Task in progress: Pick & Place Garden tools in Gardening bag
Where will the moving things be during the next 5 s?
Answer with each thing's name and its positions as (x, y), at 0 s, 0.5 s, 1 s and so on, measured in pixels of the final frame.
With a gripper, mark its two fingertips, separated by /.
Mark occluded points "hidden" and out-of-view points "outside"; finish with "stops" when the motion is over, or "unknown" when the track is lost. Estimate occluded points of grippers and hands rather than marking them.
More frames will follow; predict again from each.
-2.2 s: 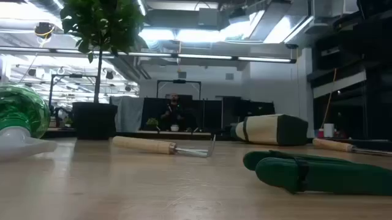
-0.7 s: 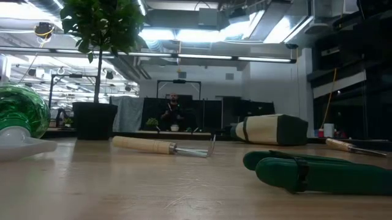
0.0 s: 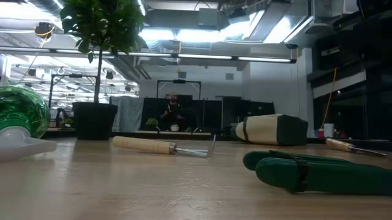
beige and green canvas gardening bag: (271, 130) (271, 130) (271, 130) (271, 130) (271, 130) (271, 130) (271, 130) (271, 130) (272, 130) (274, 133) (258, 124)
robot's right gripper: (353, 31)/(338, 37) (354, 31)/(338, 37) (352, 20)/(337, 30) (298, 36)/(294, 43) (282, 60)/(284, 63) (267, 91)/(269, 91) (259, 102)/(262, 101) (252, 109)/(256, 108) (255, 123)/(261, 118) (259, 131)/(260, 130) (250, 114)/(250, 114)

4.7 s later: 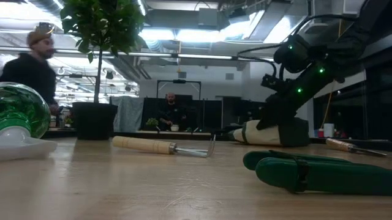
beige and green canvas gardening bag: (271, 132) (250, 119) (262, 89) (265, 76) (267, 63) (268, 50) (263, 31) (264, 23) (267, 18) (260, 25) (232, 52)
robot's left gripper: outside outside outside outside outside (190, 14)/outside (213, 37)/(216, 34) (217, 32)/(223, 30) (220, 26)/(225, 24) (216, 30)/(216, 30) (196, 48)/(196, 48)
robot's right gripper: (256, 128)/(256, 128) (249, 100)/(249, 100) (267, 46)/(267, 46) (273, 28)/(273, 29) (278, 7)/(278, 7) outside outside outside outside outside (272, 30)/(264, 40)

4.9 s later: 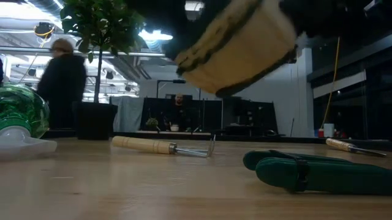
beige and green canvas gardening bag: (238, 43) (208, 87) (212, 84) (215, 80) (224, 83) (233, 86) (242, 89) (219, 72) (218, 72) (217, 68) (215, 64)
robot's left gripper: (199, 42)/(199, 41) (186, 62)/(186, 62) (191, 56)/(191, 55) (192, 57)/(192, 57) (201, 49)/(201, 49) (196, 55)/(197, 54) (196, 45)/(192, 48) (199, 46)/(187, 61) (197, 64)/(183, 81) (195, 60)/(183, 77) (196, 62)/(193, 68)
robot's right gripper: (278, 9)/(270, 17) (258, 54)/(255, 62) (228, 38)/(229, 44) (228, 56)/(234, 56) (228, 59)/(229, 59) (234, 57)/(234, 57) (249, 66)/(249, 66) (237, 54)/(237, 54) (236, 53)/(236, 53) (235, 50)/(236, 50) (235, 44)/(235, 44)

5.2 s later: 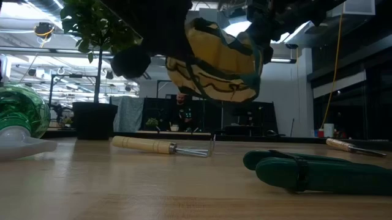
beige and green canvas gardening bag: (214, 64) (206, 85) (203, 92) (201, 96) (200, 100) (201, 103) (202, 106) stops
robot's left gripper: (195, 61)/(195, 61) (190, 39)/(190, 39) (185, 47)/(185, 47) (184, 44)/(184, 44) (183, 60)/(183, 60) (183, 67)/(183, 69) (181, 75)/(178, 82) (178, 36)/(176, 32) (171, 10)/outside outside (152, 11)/(145, 0)
robot's right gripper: (235, 44)/(235, 44) (235, 41)/(235, 46) (236, 35)/(234, 45) (240, 36)/(238, 46) (247, 28)/(242, 39) (248, 26)/(243, 37) (265, 18)/(257, 32) (297, 36)/(286, 50) (298, 40)/(287, 53) (307, 45)/(296, 58) (357, 81)/(347, 89)

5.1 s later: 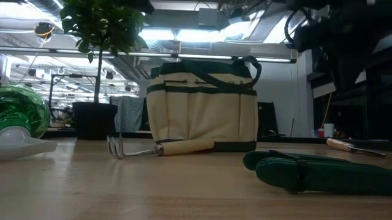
wooden-handled trowel: (355, 147) (355, 147) (355, 147) (357, 148) (358, 148) (358, 148) (357, 148) (351, 146) (338, 138) (320, 112) (302, 87)
robot's left gripper: (151, 12)/(144, 1) (150, 19)/(144, 10) (151, 18)/(145, 10) (150, 18)/(145, 10) (151, 18)/(145, 11) (151, 18)/(145, 10) (150, 19)/(147, 11) outside outside outside outside
robot's right gripper: (348, 90)/(342, 95) (334, 102)/(342, 99) (334, 135)/(345, 133) (334, 150)/(344, 150) (330, 149)/(339, 148) (331, 150)/(337, 149) (331, 149)/(335, 149) (322, 147)/(326, 146) (308, 141)/(311, 141) (286, 127)/(289, 127) (271, 91)/(273, 91)

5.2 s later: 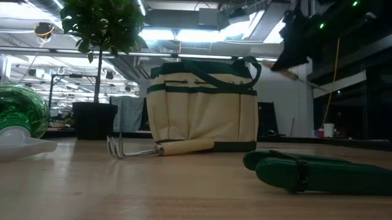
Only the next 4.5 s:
wooden-handled trowel: (295, 76) (272, 35) (256, 22) (248, 20) (244, 6) (227, 22) (217, 47) (215, 71) hidden hidden
robot's right gripper: (272, 71)/(274, 71) (253, 15)/(253, 17) outside outside outside outside (202, 21)/(201, 24) (202, 54)/(202, 56) (203, 56)/(202, 60) (203, 55)/(202, 60)

